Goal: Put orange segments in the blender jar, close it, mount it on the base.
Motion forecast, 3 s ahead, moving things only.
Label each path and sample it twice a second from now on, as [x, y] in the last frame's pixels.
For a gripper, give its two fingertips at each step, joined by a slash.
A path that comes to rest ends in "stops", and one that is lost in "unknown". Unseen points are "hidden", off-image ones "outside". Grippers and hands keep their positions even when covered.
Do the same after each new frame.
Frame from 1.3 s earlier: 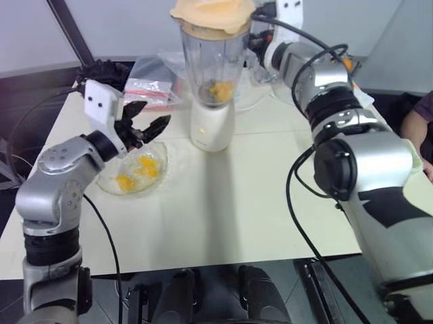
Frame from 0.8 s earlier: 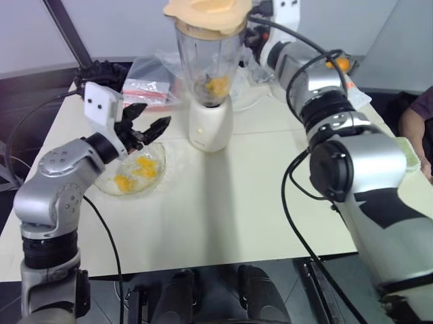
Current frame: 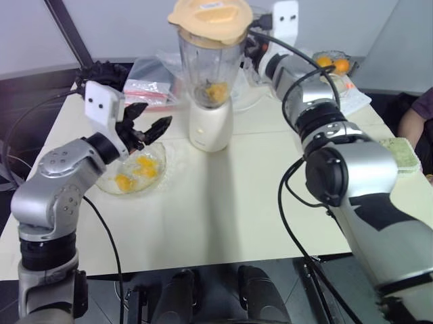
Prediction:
clear blender jar with orange lid: [212, 50] [214, 51] [215, 52] [216, 53] [214, 57] stops
right gripper: [241, 44]/[249, 37] [243, 46]/[251, 39] [245, 49]/[252, 42] [246, 51]/[253, 45] [240, 52]/[258, 42] [240, 63]/[268, 52] [247, 87]/[278, 73]

